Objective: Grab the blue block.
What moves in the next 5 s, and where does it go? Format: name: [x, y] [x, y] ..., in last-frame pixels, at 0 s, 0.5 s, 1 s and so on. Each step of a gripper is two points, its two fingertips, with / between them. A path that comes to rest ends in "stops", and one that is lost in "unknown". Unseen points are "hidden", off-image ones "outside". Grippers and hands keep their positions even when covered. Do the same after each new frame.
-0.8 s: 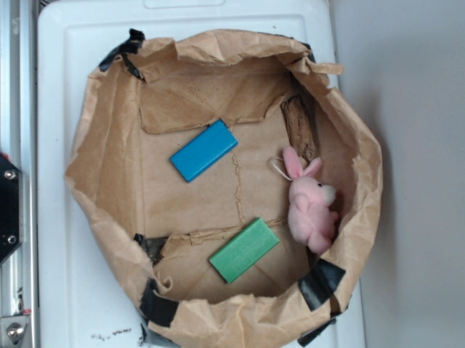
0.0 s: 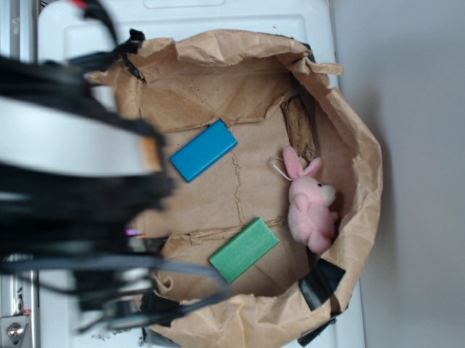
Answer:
blue block: [203, 151] [203, 151] [203, 151] [203, 151] [203, 151] [203, 151] [203, 151] hidden hidden [211, 160] [206, 168]
robot's right gripper: [101, 159]/[113, 268] [70, 137]/[94, 235] [79, 139]/[103, 235] [195, 126]/[217, 199] [289, 127]/[316, 185] [261, 123]/[288, 185] [180, 105]/[202, 175] [189, 119]/[210, 184] [197, 134]/[224, 195] [215, 139]/[238, 196] [218, 148]/[236, 193]

